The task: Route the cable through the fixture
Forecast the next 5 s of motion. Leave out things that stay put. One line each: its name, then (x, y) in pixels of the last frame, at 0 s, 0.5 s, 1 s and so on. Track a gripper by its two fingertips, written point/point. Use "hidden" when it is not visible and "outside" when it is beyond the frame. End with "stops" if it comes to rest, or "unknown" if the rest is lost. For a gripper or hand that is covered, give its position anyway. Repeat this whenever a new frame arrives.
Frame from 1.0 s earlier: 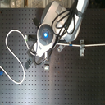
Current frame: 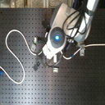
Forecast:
robot's right gripper: (56, 44)/(57, 44) (58, 45)/(59, 44) (57, 46)/(58, 45) (58, 44)/(58, 43) (63, 41)/(64, 40) (63, 42)/(63, 41) (62, 42)/(62, 41) (59, 42)/(60, 42) (60, 42)/(60, 41) (60, 42)/(60, 41) (60, 40)/(60, 39)

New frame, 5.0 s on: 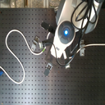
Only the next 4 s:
white cable: (41, 51) (40, 51) (40, 51) (40, 51) (40, 52) stops
robot's right gripper: (60, 40)/(60, 39) (58, 40)/(58, 39) (57, 41)/(57, 40) (59, 41)/(59, 40) (60, 44)/(60, 43) (60, 46)/(60, 45) (57, 46)/(57, 45) (57, 45)/(56, 44) (56, 44)/(56, 42)

